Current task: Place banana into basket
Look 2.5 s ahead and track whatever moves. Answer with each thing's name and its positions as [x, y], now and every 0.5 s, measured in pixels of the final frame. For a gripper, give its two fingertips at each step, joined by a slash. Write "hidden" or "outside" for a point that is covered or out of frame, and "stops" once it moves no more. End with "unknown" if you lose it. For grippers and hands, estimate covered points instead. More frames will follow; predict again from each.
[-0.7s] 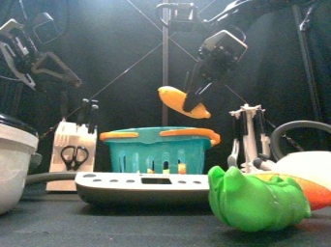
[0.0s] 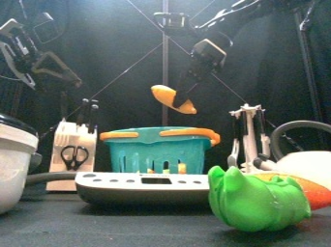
yellow toy banana: [173, 100] [167, 128] [162, 156] [158, 172] stops
left gripper: [80, 85]/[44, 91] [84, 79]/[47, 88] [87, 74]/[50, 84] [89, 74]/[51, 84] [87, 80]/[47, 89] [85, 83]/[44, 92]
right gripper: [176, 107]/[175, 99] [169, 111]/[165, 105] [162, 116]/[155, 111] [155, 109]/[147, 103] [150, 94]/[142, 85] [148, 91]/[141, 80]

